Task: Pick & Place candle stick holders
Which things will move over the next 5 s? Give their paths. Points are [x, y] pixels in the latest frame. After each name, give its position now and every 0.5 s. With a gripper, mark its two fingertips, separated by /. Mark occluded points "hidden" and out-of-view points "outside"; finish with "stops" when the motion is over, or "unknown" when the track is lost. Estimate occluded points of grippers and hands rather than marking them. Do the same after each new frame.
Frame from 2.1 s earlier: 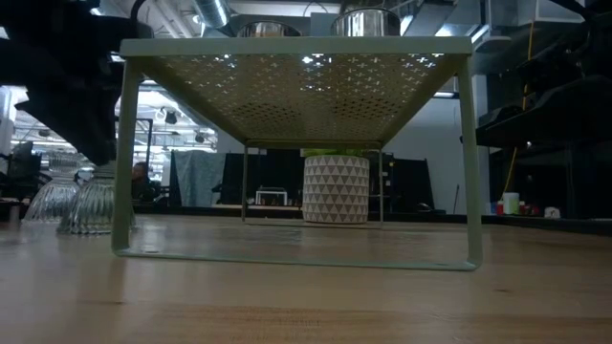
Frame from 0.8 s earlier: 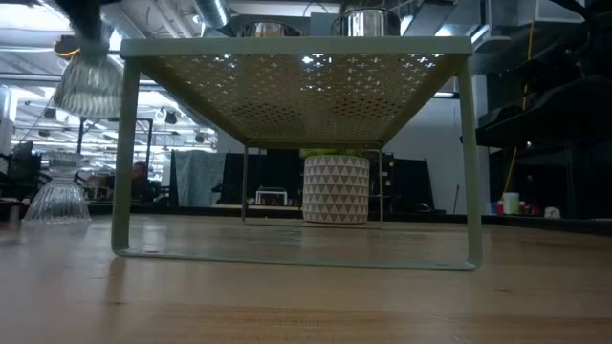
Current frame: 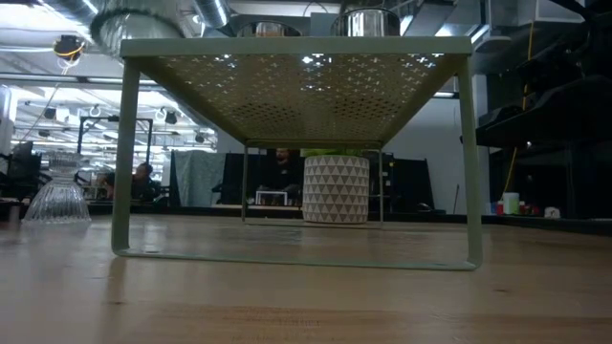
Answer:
green ribbed glass candlestick holder: [138, 16] [221, 2] [284, 5] [347, 8] [381, 11] [371, 16] [362, 22] [354, 27] stops

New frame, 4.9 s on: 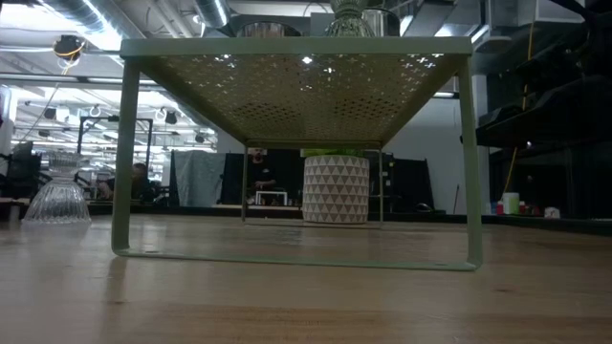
robot's left gripper: outside outside outside outside [156, 75]/[156, 75] [109, 121]/[111, 122] [96, 130]/[103, 133] [75, 134]/[80, 134] [72, 150]/[72, 153] [65, 173]/[62, 177] [68, 175]/[68, 176]

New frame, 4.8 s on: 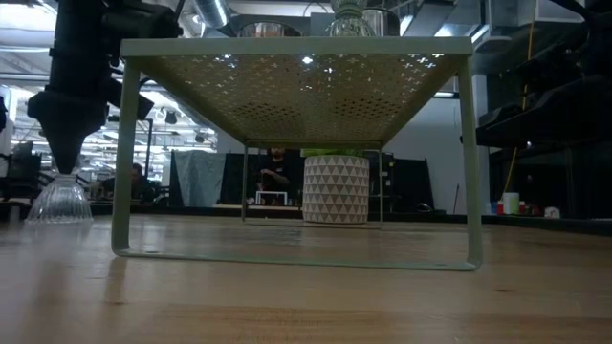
clear ribbed glass candlestick holder: [62, 188] [63, 189] [74, 182] [94, 158] [100, 118] [101, 71] [119, 31] [189, 13] [239, 11] [254, 16] [257, 20]
robot's left gripper: [70, 174]/[68, 177] [68, 176]/[67, 177] [74, 174]/[73, 175] [103, 144]/[102, 144] [102, 93]/[100, 92] [93, 42]/[91, 40] outside outside outside outside outside

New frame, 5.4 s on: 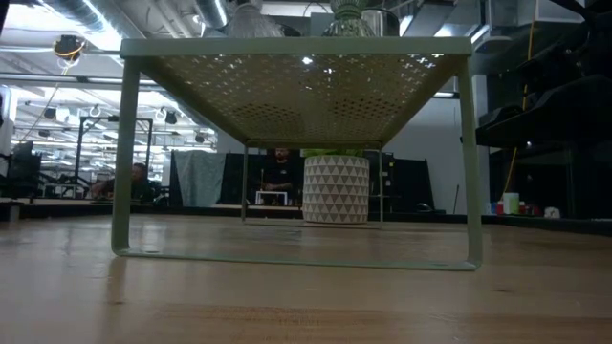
green ribbed glass candlestick holder: [350, 29] [350, 29] [350, 29] [352, 29] [352, 29] [352, 29] [357, 29] [376, 29] [386, 29] stops
clear ribbed glass candlestick holder: [251, 23] [245, 25] [256, 27] [266, 28] [268, 28] [268, 28] [273, 28] [293, 29] [304, 30] stops
robot's left gripper: [240, 7]/[233, 4] [239, 4]/[231, 1] [255, 2]/outside outside outside [237, 16]/[233, 9] [254, 24]/[253, 21] [266, 52]/[265, 50] [261, 50]/[259, 48] outside outside

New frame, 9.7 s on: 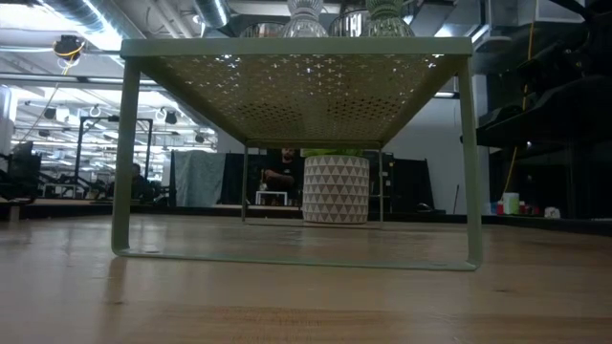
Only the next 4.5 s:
green ribbed glass candlestick holder: hidden hidden hidden hidden hidden [43, 15] [129, 11] [173, 24] [199, 29] [209, 24]
robot's left gripper: outside outside outside outside outside outside outside outside [192, 6]/[188, 7] outside

